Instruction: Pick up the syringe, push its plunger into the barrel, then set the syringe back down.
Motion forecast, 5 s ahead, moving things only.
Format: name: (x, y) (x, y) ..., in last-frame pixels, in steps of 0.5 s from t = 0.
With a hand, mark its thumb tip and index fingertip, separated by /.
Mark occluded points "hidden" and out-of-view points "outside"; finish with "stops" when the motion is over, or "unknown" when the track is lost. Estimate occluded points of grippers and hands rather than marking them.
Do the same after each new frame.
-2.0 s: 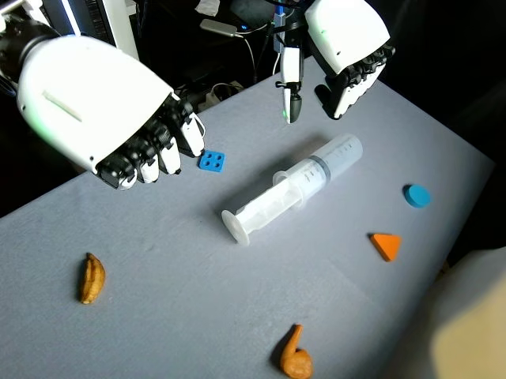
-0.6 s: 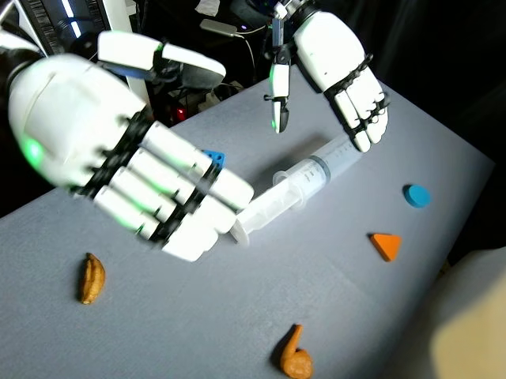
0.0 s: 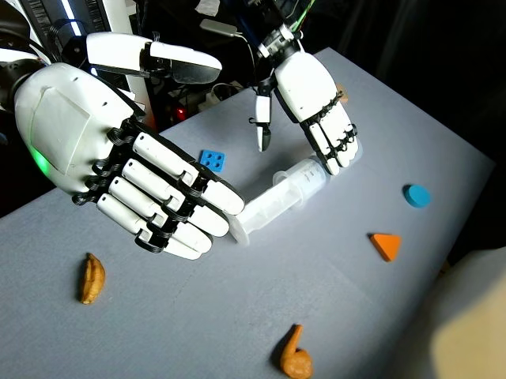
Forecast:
large translucent plastic syringe: (295, 186) (295, 186) (295, 186) (295, 186) (295, 186) (295, 186) (292, 184) (289, 181) (289, 177) (291, 175) (293, 173)
left robot hand: (220, 69)/(242, 208) (220, 78)/(241, 209) (219, 82)/(241, 208) (219, 85)/(241, 207) (220, 84)/(242, 206) (220, 83)/(243, 205) (220, 83)/(243, 205) (219, 87)/(239, 210) (213, 107)/(222, 230) (208, 123)/(209, 241) (214, 136)/(212, 242)
right robot hand: (263, 151)/(334, 174) (270, 158)/(339, 180) (273, 166)/(341, 188) (276, 173)/(342, 196) (278, 179)/(338, 204) (279, 181)/(338, 206) (275, 182)/(326, 201) (270, 181)/(313, 196) (270, 169)/(309, 200) (275, 162)/(313, 199) (277, 159)/(314, 198)

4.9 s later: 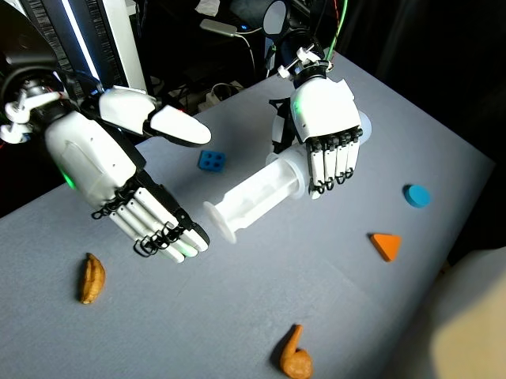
large translucent plastic syringe: (293, 173) (293, 173) (302, 170) (310, 167) (319, 163) (329, 157) (338, 152) (332, 154) (312, 163) (305, 176) (296, 185)
left robot hand: (210, 137)/(207, 246) (229, 130)/(230, 227) (245, 123)/(245, 221) (260, 115)/(261, 215) (276, 106)/(277, 206) (295, 91)/(300, 187) (310, 71)/(319, 165) (296, 73)/(309, 169) (272, 103)/(283, 216) (243, 108)/(266, 217) (232, 114)/(262, 219)
right robot hand: (277, 159)/(315, 197) (276, 159)/(313, 199) (282, 158)/(321, 197) (287, 156)/(328, 194) (292, 154)/(335, 193) (293, 153)/(335, 192) (293, 152)/(334, 192) (287, 152)/(326, 195) (273, 161)/(306, 206) (266, 178)/(297, 218) (259, 184)/(287, 224)

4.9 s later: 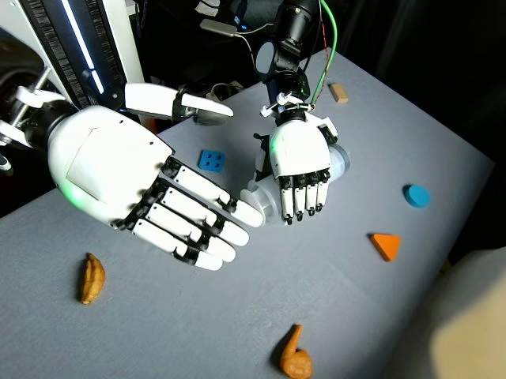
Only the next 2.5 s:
large translucent plastic syringe: (296, 184) (295, 187) (295, 191) stops
left robot hand: (232, 114)/(262, 221) (230, 113)/(265, 209) (228, 113)/(265, 202) (227, 115)/(263, 204) (226, 117)/(262, 204) (222, 132)/(245, 205)
right robot hand: (259, 184)/(288, 223) (259, 184)/(286, 224) (255, 186)/(289, 229) (243, 187)/(301, 235) (286, 178)/(368, 199) (306, 166)/(363, 174)

